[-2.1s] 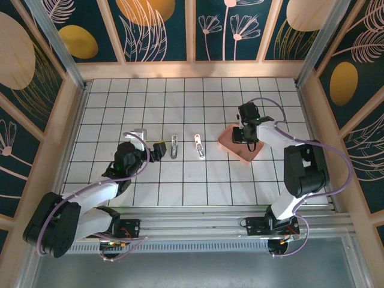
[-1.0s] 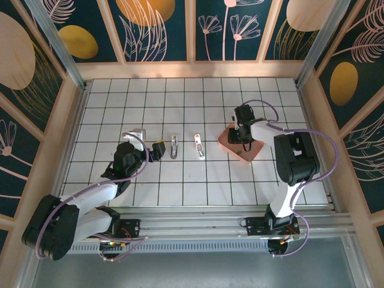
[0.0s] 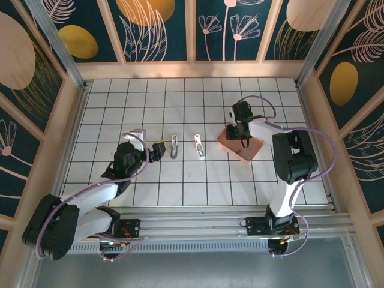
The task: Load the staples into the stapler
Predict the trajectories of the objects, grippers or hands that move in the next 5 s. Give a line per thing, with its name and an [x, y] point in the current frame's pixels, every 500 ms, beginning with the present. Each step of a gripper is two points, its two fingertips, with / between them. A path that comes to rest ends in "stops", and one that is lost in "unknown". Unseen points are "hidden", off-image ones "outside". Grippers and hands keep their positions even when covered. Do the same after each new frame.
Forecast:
robot's right gripper: [230, 135]/[236, 134] [230, 136]/[235, 136] [231, 136]/[233, 135] [232, 134]/[235, 134] [235, 138]/[238, 138] [236, 141]/[240, 141] [236, 136]/[241, 137] [236, 140]/[240, 140] [237, 141]/[240, 141] [238, 138]/[240, 138] [229, 130]/[230, 130]

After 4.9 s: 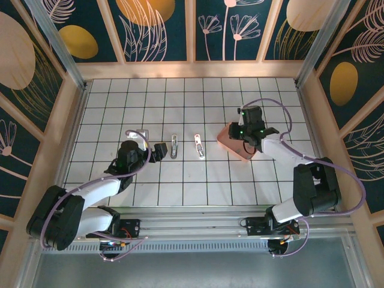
robot's left gripper: [149, 142]/[164, 143] [159, 146]/[171, 146] [168, 149]/[178, 148] [173, 152]/[181, 151] [169, 148]/[180, 147] [134, 145]/[151, 140] [121, 156]/[137, 148] stops
robot's right gripper: [231, 129]/[233, 129] [225, 129]/[227, 129] [225, 129]/[227, 129] [225, 129]/[227, 129] [222, 131]/[224, 131] [192, 137]/[193, 137] [179, 143]/[180, 143] [176, 146]/[177, 146] stops

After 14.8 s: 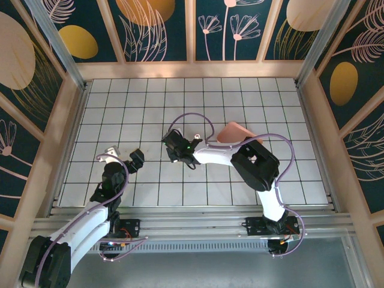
robot's right gripper: [176, 149]/[177, 149] [176, 149]/[177, 149] [176, 149]/[178, 148] [176, 147]/[177, 147] [176, 147]/[178, 146] [177, 147]/[178, 146] [177, 148]/[178, 147] [177, 149]/[178, 148] [177, 149]/[178, 148] [176, 150]/[180, 148] [178, 141]/[182, 140]

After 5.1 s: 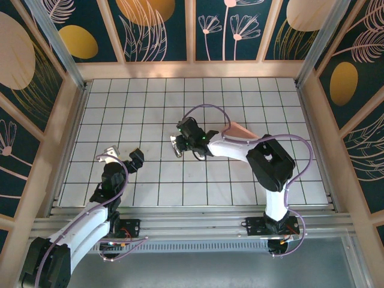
robot's left gripper: [119, 156]/[137, 149] [119, 156]/[137, 149] [120, 156]/[137, 149] [124, 150]/[141, 144] [156, 140]/[169, 139] [167, 138]/[179, 138] [175, 140]/[186, 140] [173, 139]/[185, 139] [169, 150]/[181, 149] [173, 153]/[183, 152] [168, 140]/[180, 140]
robot's right gripper: [180, 142]/[184, 141] [179, 149]/[183, 148] [180, 150]/[181, 149] [183, 149]/[187, 149] [204, 141]/[207, 142] [209, 137]/[212, 137] [209, 139]/[212, 140] [208, 140]/[211, 141] [202, 140]/[205, 141] [198, 137]/[201, 138] [209, 137]/[213, 138]

